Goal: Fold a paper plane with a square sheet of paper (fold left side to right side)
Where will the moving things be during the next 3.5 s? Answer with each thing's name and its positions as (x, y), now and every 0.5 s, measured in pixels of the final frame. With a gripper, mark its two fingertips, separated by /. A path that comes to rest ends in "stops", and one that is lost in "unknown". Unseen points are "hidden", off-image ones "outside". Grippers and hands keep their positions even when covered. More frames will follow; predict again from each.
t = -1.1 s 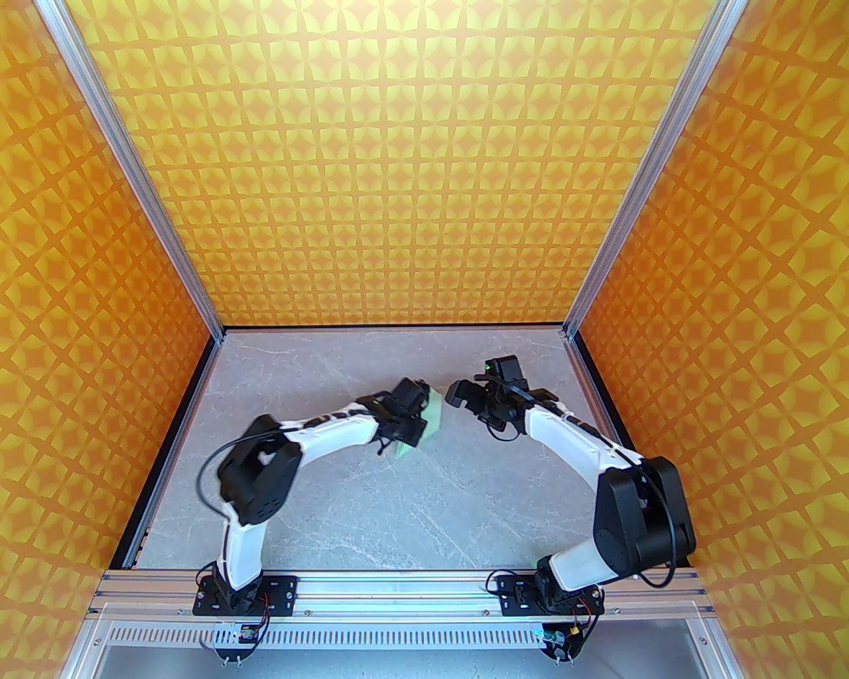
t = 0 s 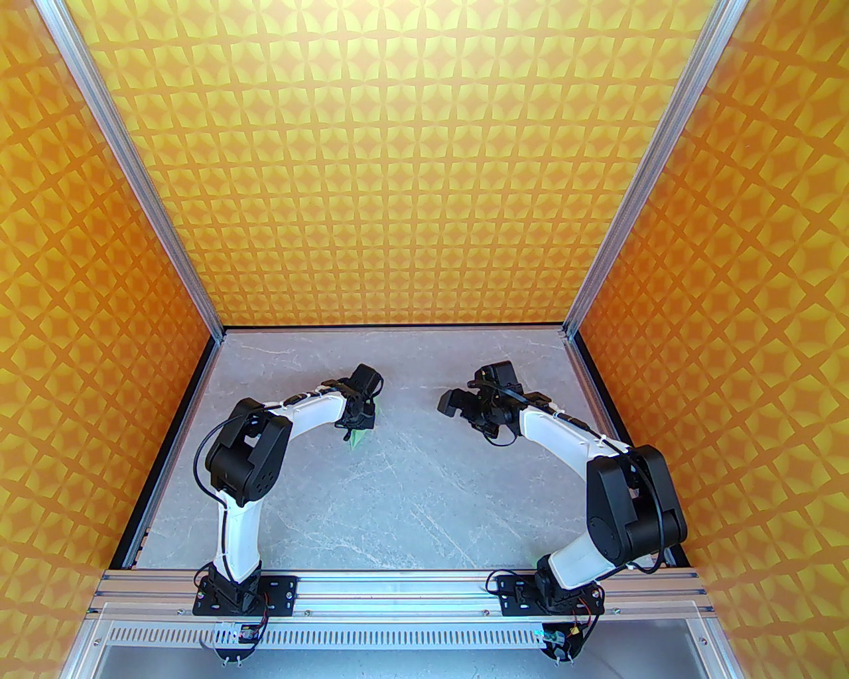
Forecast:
left gripper: (362, 395)/(366, 397) (362, 394)/(367, 396) (360, 393)/(368, 395) (336, 383)/(360, 390) (270, 365)/(317, 375) (243, 388)/(292, 393) (229, 401)/(279, 403) (232, 399)/(281, 402)
right gripper: (440, 410)/(460, 391) (440, 410)/(460, 391) (441, 409)/(461, 391) (451, 404)/(476, 387) (483, 394)/(530, 383) (491, 399)/(541, 397) (496, 402)/(547, 406) (495, 402)/(547, 406)

